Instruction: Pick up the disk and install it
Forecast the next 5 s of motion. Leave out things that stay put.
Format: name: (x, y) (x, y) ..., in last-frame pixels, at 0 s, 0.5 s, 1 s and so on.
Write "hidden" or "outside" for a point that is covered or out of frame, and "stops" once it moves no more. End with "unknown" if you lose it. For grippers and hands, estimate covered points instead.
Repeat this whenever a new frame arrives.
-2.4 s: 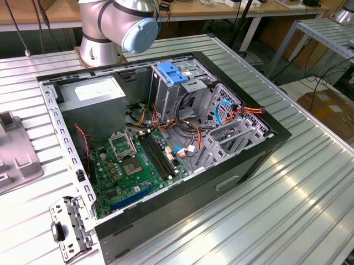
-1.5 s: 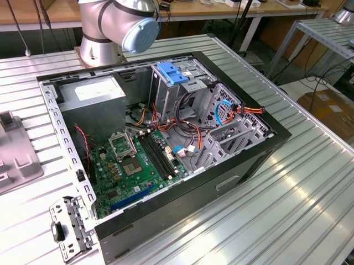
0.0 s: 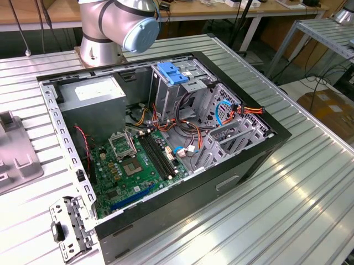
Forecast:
hard disk in blue caddy: hidden (1, 49) (1, 47) (2, 43) (3, 39) (3, 36) (4, 33) (5, 31) (6, 30) stops

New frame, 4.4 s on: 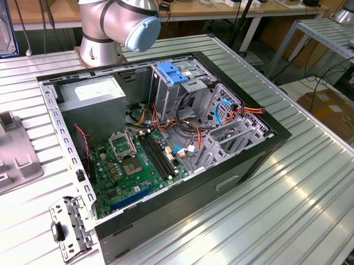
hard disk in blue caddy: (7, 29) (8, 28) (8, 28) (9, 27) (10, 27) (11, 27) (12, 27) stops

